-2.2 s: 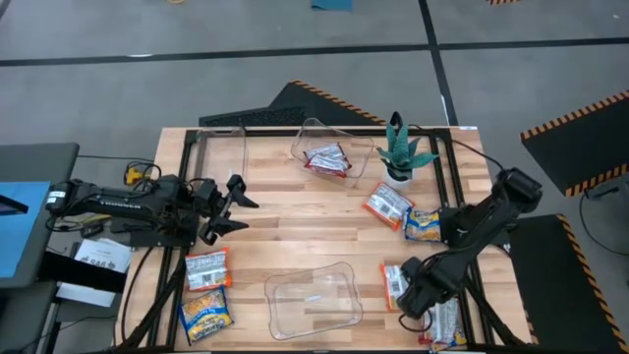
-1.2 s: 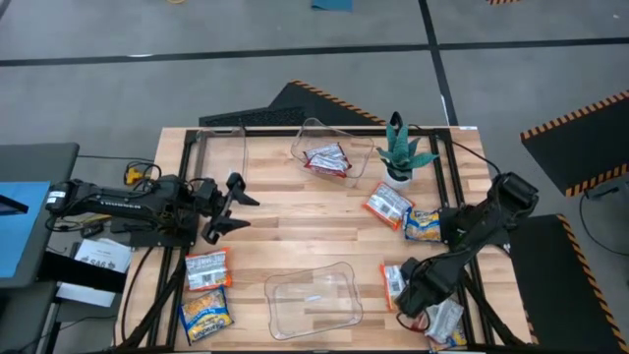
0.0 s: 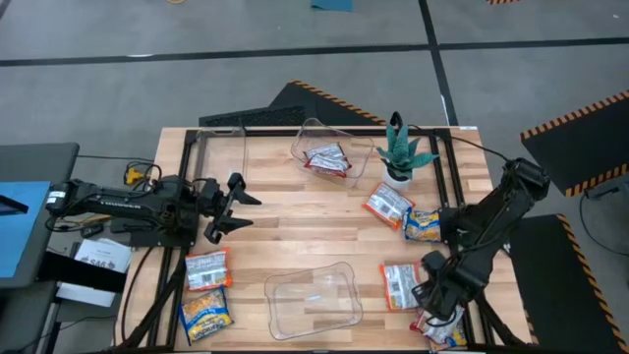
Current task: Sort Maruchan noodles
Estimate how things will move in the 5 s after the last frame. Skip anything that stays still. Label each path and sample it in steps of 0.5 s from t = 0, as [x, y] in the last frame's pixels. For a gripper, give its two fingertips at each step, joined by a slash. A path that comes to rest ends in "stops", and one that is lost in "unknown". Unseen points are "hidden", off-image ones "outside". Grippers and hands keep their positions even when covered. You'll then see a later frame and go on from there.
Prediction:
dark red noodle packet: [437, 320] [438, 320] [439, 314] [441, 314] [442, 315] [443, 314] [444, 313] [443, 312] [443, 311] [437, 309] [410, 307]
robot's right gripper: [433, 293]/[448, 286] [428, 297]/[444, 292] [430, 298]/[439, 295] [426, 285]/[426, 285] [415, 311]/[422, 307] [401, 330]/[410, 319] [416, 332]/[422, 316] [425, 326]/[430, 309] [431, 314]/[433, 303] [416, 313]/[416, 313] [385, 317]/[385, 317]

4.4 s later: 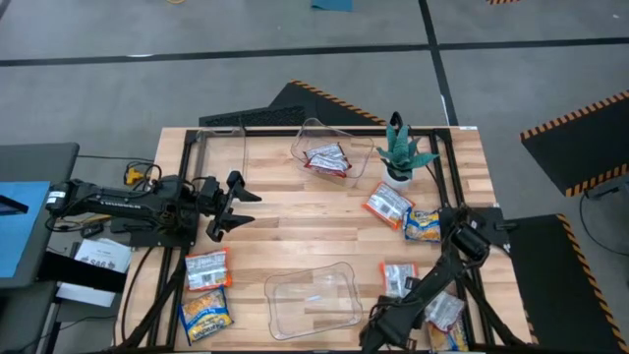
dark red noodle packet: [442, 310] [416, 307] [389, 305] hidden hidden hidden [359, 148] [358, 152] [355, 159] stops
orange noodle packet: [400, 284] hidden hidden [378, 278] stops
robot's right gripper: [423, 311]/[423, 310] [390, 318]/[390, 318] [379, 306]/[379, 306] [364, 269]/[364, 269] [351, 192]/[351, 192] [360, 133]/[360, 133] [358, 136]/[358, 136] [348, 144]/[348, 144] [345, 146]/[347, 144] [348, 151]/[355, 142] [360, 182]/[369, 168]

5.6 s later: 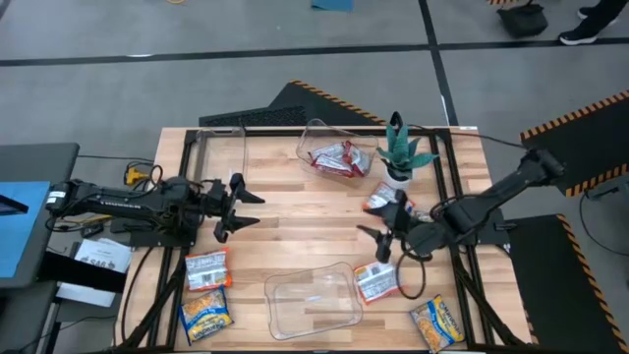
orange noodle packet: [207, 269] [207, 269] [207, 269] [207, 269] [209, 269] [212, 268] [219, 266] [221, 226] [222, 176] [222, 147] [224, 150]
robot's left gripper: [265, 202]/[260, 219] [269, 215]/[264, 231] [230, 250]/[226, 268] [226, 247]/[220, 263] [230, 250]/[223, 265] [231, 254]/[227, 263] [229, 258]/[229, 258] [246, 227]/[246, 227] [228, 144]/[228, 144] [222, 136]/[222, 136] [218, 142]/[218, 142]

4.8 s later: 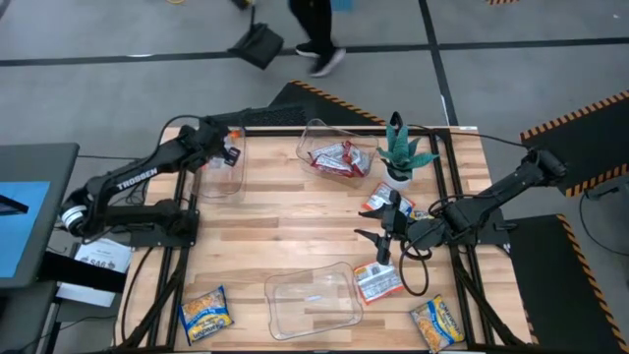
orange noodle packet: [388, 205] [388, 205] [388, 205] [388, 205] [388, 205] [388, 205] [382, 211] [375, 218] [376, 239] [379, 251] [379, 250]
robot's left gripper: [217, 140]/[217, 140] [214, 137]/[218, 139] [233, 133]/[244, 140] [259, 186]/[259, 200] [255, 208]/[252, 226] stops
robot's right gripper: [354, 229]/[358, 214] [354, 229]/[358, 214] [354, 229]/[358, 214] [353, 223]/[359, 209] [380, 214]/[389, 205] [385, 220]/[394, 212] [388, 218]/[391, 215] [383, 220]/[383, 220] [357, 214]/[357, 214] [377, 256]/[381, 247] [385, 277]/[389, 262]

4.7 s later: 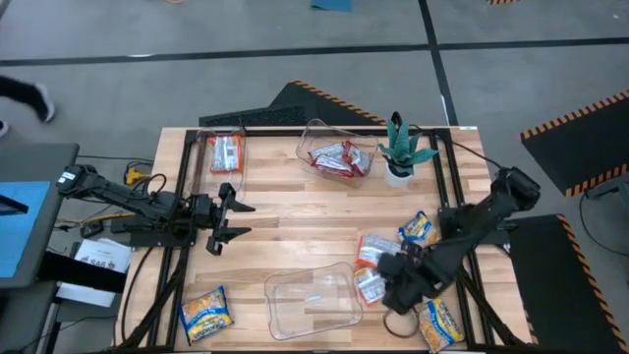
orange noodle packet: [379, 252] [379, 248] [366, 241] [351, 232] [335, 223] [280, 188] [257, 178] [243, 174] [235, 175] [226, 176] [223, 176]
robot's left gripper: [255, 210]/[252, 228] [255, 210]/[252, 228] [255, 210]/[252, 228] [255, 210]/[252, 228] [255, 210]/[252, 228] [234, 225]/[224, 244] [219, 235]/[209, 255] [217, 238]/[206, 258] [223, 233]/[213, 253] [226, 230]/[217, 250] [228, 230]/[220, 251]
robot's right gripper: [384, 280]/[389, 267] [384, 274]/[387, 260] [387, 259]/[388, 258] [381, 246]/[381, 246] [347, 217]/[347, 217] [299, 177]/[299, 177] [270, 161]/[270, 161] [241, 150]/[241, 150] [233, 164]/[235, 160] [233, 165]/[239, 150] [266, 180]/[268, 164]

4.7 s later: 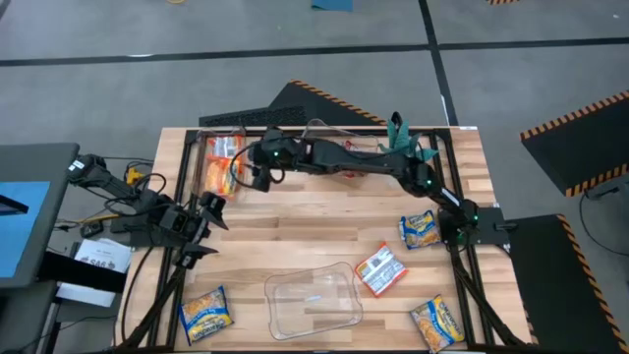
orange noodle packet: [381, 269] [381, 269] [381, 269] [381, 269] [381, 269] [381, 269] [381, 269] [381, 268] [380, 267] [367, 255] [330, 225]
robot's left gripper: [227, 231]/[219, 251] [229, 230]/[220, 251] [234, 226]/[227, 246] [241, 217]/[236, 238] [255, 227]/[251, 247] [260, 231]/[255, 250] [260, 232]/[255, 250] [260, 230]/[256, 248] [257, 228]/[253, 247] [250, 223]/[245, 242] [247, 206]/[247, 225]
robot's right gripper: [245, 165]/[249, 150] [275, 195]/[275, 179] [312, 218]/[314, 201] [349, 228]/[354, 211] [360, 262]/[360, 246] [391, 276]/[396, 263] [398, 281]/[402, 267] [399, 278]/[401, 265] [399, 273]/[399, 273] [394, 254]/[394, 254] [347, 222]/[347, 222]

